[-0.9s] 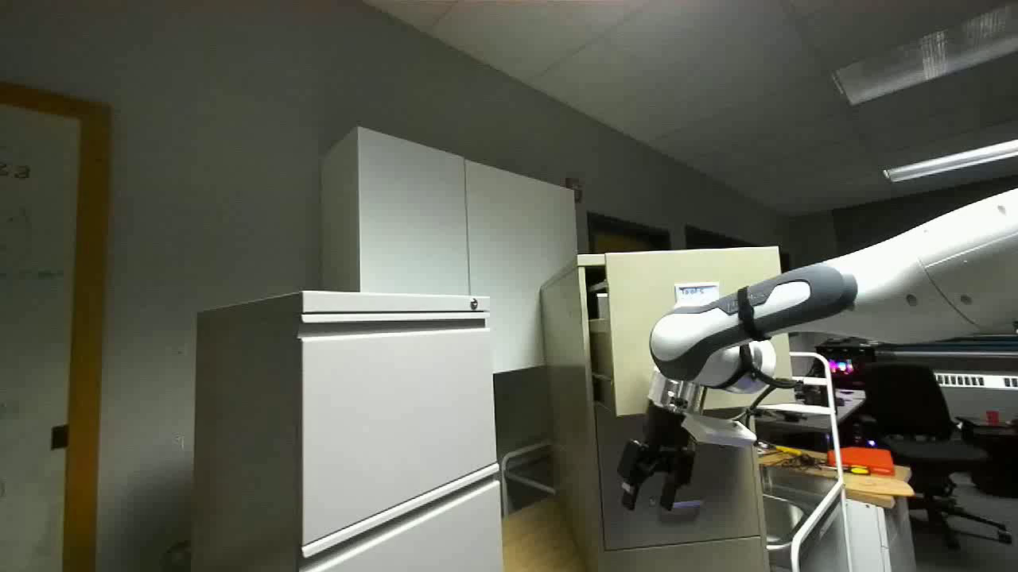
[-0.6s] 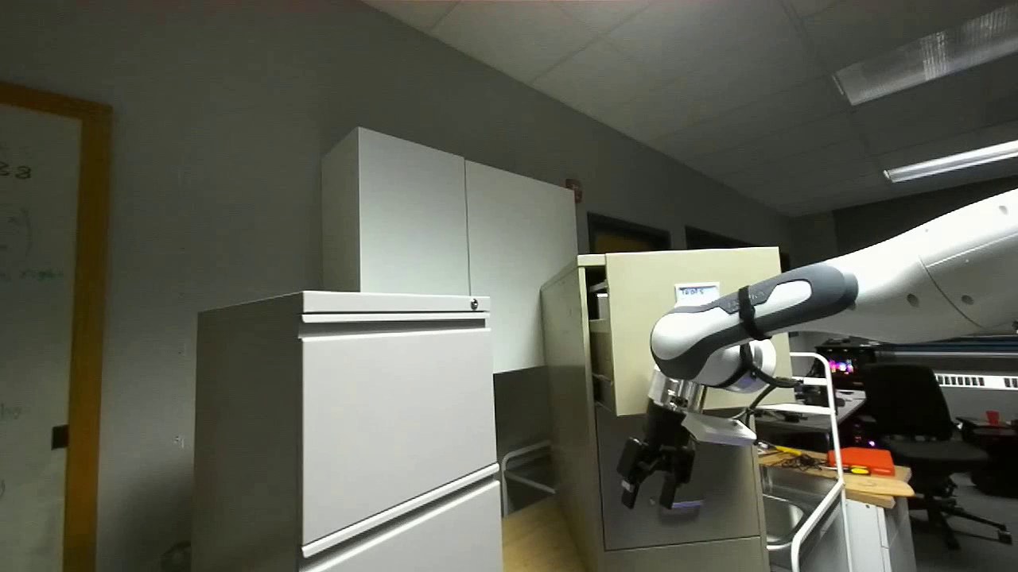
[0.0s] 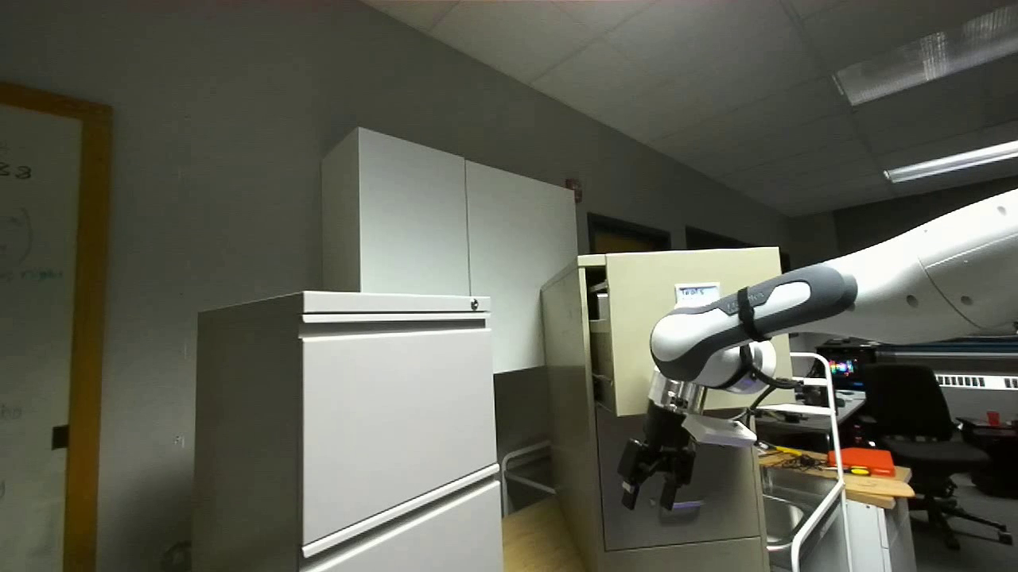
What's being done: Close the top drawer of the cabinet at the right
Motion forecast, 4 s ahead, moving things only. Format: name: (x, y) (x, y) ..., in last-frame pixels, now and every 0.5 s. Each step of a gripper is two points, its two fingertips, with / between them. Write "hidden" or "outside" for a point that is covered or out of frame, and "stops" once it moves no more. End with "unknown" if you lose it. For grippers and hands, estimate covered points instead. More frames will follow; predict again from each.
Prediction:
beige file drawer with handwritten label: (690, 331) (690, 331) (690, 331) (690, 331) (690, 331) (688, 331) (681, 331) (673, 331) (668, 331)
gripper: (666, 507)/(630, 507) (651, 502)/(626, 503) (636, 479)/(632, 479) (625, 423)/(625, 423) (623, 401)/(623, 401) (622, 398)/(621, 398) (613, 394)/(612, 394) (605, 389)/(604, 389) (602, 383)/(601, 383)

